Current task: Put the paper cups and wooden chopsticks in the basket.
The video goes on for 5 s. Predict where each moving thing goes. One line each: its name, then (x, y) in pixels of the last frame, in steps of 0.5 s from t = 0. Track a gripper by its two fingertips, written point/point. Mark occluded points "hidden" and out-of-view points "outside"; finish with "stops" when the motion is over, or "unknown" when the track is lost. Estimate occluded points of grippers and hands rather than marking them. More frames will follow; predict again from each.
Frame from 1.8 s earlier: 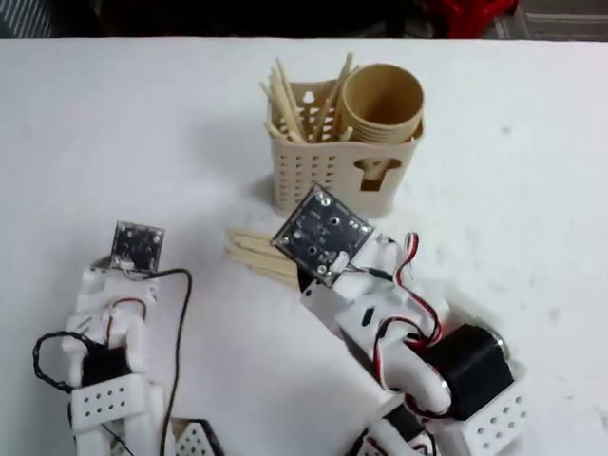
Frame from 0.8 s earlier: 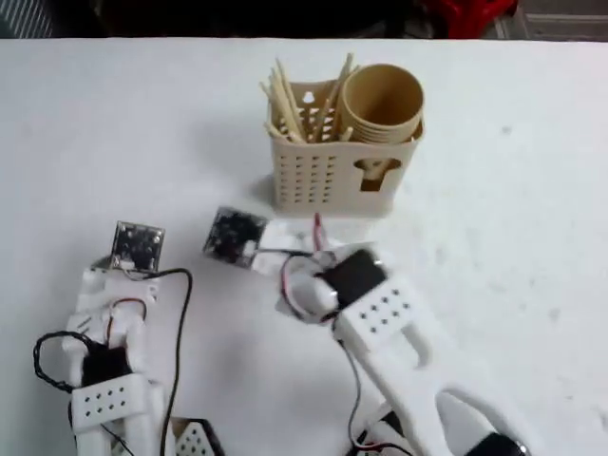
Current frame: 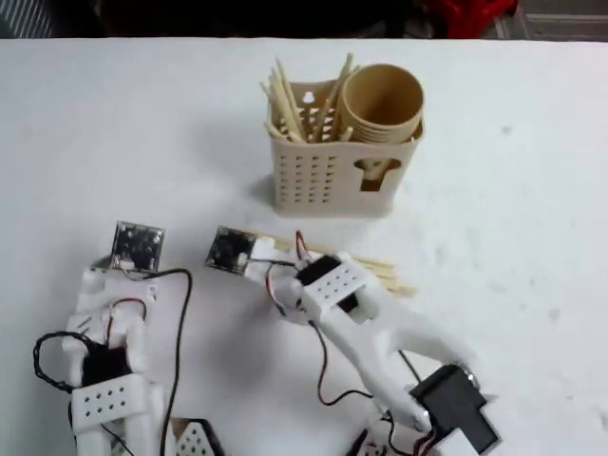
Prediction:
right gripper: (280, 290)/(291, 265) (281, 288)/(288, 270) (281, 286)/(285, 275) (284, 287)/(287, 279) (287, 268)/(291, 261) (285, 164)/(291, 158) (284, 61)/(291, 56) (282, 39)/(316, 27) (273, 154)/(305, 132) (272, 272)/(287, 243) (276, 290)/(288, 263)

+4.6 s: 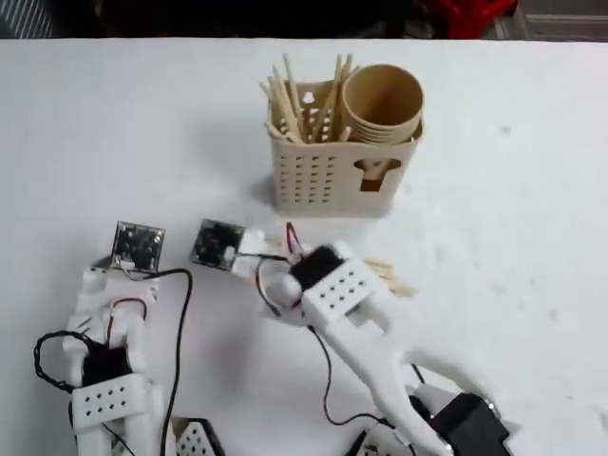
wooden chopstick: (313, 273) (313, 277) (313, 281) (313, 284) (313, 286) (313, 284) (313, 281) (313, 283) (313, 285) (311, 291) (309, 298)
wooden chopstick: (318, 263) (319, 266) (320, 270) (320, 271) (320, 271) (320, 271) (320, 271) (320, 273) (320, 276) (320, 282) (321, 288)
wooden chopstick: (313, 269) (314, 272) (315, 276) (315, 279) (315, 280) (315, 279) (315, 277) (315, 279) (316, 281) (317, 287) (317, 293)
right gripper: (272, 294)/(284, 265) (277, 289)/(288, 263) (282, 283)/(293, 260) (285, 282)/(295, 262) (289, 283)/(300, 263) (288, 281)/(298, 263) (285, 275)/(291, 264) (290, 279)/(297, 266) (292, 282)/(303, 262) (285, 279)/(297, 259) (281, 276)/(289, 262)

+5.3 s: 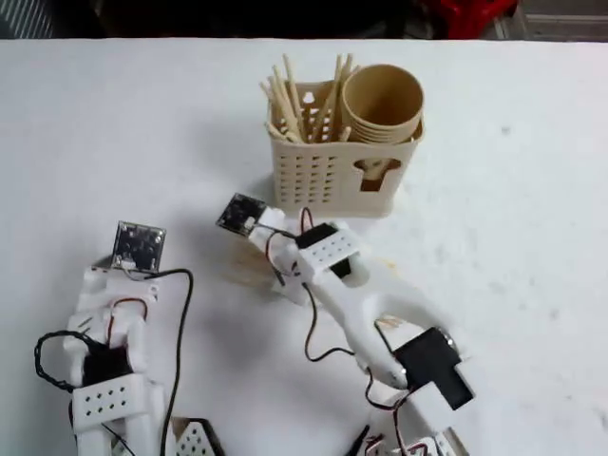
wooden chopstick: (311, 272) hidden hidden (279, 76) (292, 74) (300, 99) (304, 115) stops
right gripper: (284, 265)/(289, 258) (292, 250)/(298, 243) (282, 178)/(289, 172) (245, 21)/(255, 16) (270, 13)/(280, 9) (284, 45)/(310, 35) (286, 149)/(313, 132) (283, 288)/(295, 265) (283, 286)/(291, 271) (282, 285)/(287, 276) (301, 260)/(306, 254)

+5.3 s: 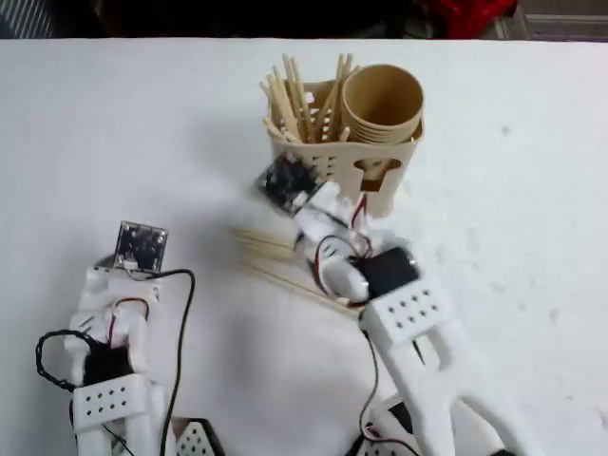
wooden chopstick: hidden (295, 65) hidden hidden hidden (322, 147) stops
right gripper: (303, 237)/(309, 230) (275, 38)/(286, 33) (278, 21)/(299, 15) (279, 70)/(302, 59) (279, 162)/(297, 146) (278, 255)/(293, 232) (277, 289)/(289, 266) (277, 276)/(286, 258) (287, 267)/(298, 249) (291, 270)/(302, 251) (287, 263)/(293, 254)

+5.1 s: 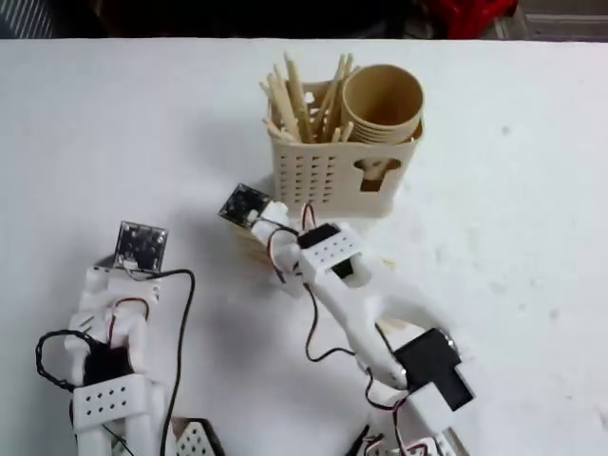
wooden chopstick: (320, 267) (321, 264) hidden (295, 59) (315, 76) (317, 94) (313, 110) (312, 117) stops
right gripper: (286, 260)/(291, 254) (291, 258)/(295, 252) (280, 217)/(287, 210) (272, 46)/(283, 41) (304, 4)/(320, 2) (300, 104)/(316, 94) (285, 232)/(299, 211) (284, 273)/(296, 252) (291, 262)/(298, 249) (296, 265)/(304, 252) (303, 275)/(314, 256)

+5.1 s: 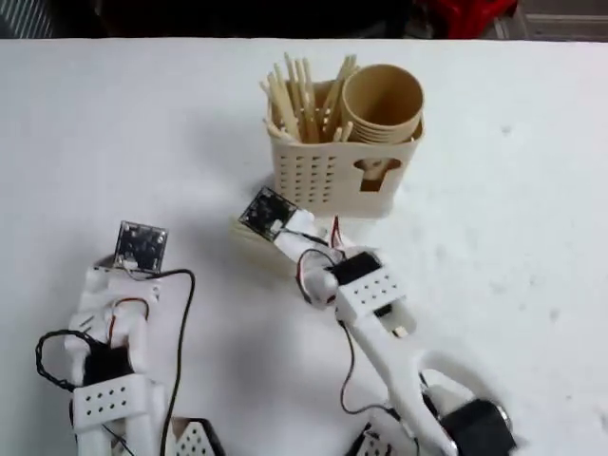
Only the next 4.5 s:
wooden chopstick: (304, 117) (304, 117) (304, 117) hidden hidden hidden (304, 117) (303, 120) (301, 129) (301, 117)
wooden chopstick: (312, 117) (312, 117) (312, 117) (312, 117) (312, 117) (312, 117) (311, 117) (310, 121) (312, 130) (315, 119)
wooden chopstick: (321, 283) (320, 281) (315, 273) (306, 204) (297, 119) (299, 54) (334, 62) hidden (328, 126) (322, 116)
right gripper: (304, 276)/(315, 256) (301, 272)/(310, 257) (303, 269)/(308, 261) (297, 202)/(304, 195) (290, 119)/(299, 113) (291, 44)/(302, 39) (319, 15)/(336, 11) (315, 54)/(353, 46) (295, 192)/(327, 171) (285, 234)/(304, 212)

